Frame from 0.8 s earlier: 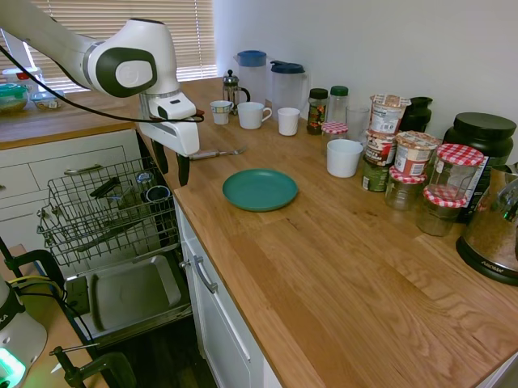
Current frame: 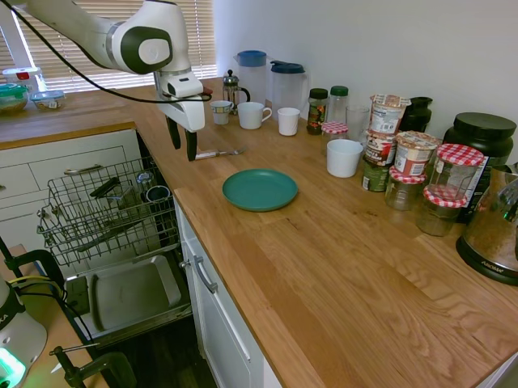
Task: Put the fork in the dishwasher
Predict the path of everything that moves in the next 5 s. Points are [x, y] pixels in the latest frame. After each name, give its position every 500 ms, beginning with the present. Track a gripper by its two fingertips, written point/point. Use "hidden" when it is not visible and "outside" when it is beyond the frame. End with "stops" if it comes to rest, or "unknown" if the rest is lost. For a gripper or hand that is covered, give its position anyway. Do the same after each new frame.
white-handled metal fork: [215, 154] [215, 154] [215, 154] [215, 154] [215, 154] [215, 154] [215, 154] [218, 154] [205, 143] [175, 137] [142, 146]
gripper: [193, 158]/[180, 147] [208, 144]/[203, 133] [214, 145]/[212, 134] [219, 157]/[217, 146] [221, 158]/[220, 148] [222, 159]/[221, 149] [223, 157]/[222, 151] [226, 154]/[226, 153] [223, 138]/[223, 138] [180, 131]/[180, 131] [144, 144]/[144, 143]

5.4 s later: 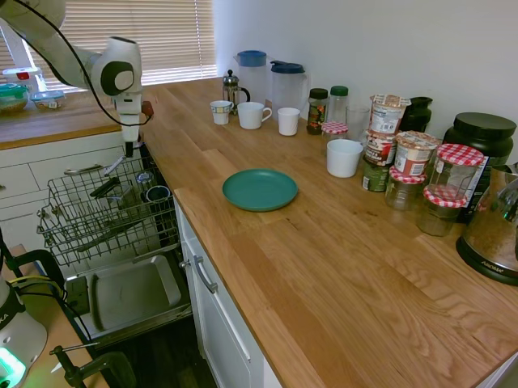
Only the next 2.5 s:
white-handled metal fork: [124, 158] [112, 184] [103, 208] [108, 218] [112, 227] [115, 232]
gripper: [132, 153]/[132, 153] [108, 184]/[108, 184] [106, 207]/[106, 207] [113, 218]/[113, 217] [117, 217]/[117, 214] [118, 196]/[117, 188]

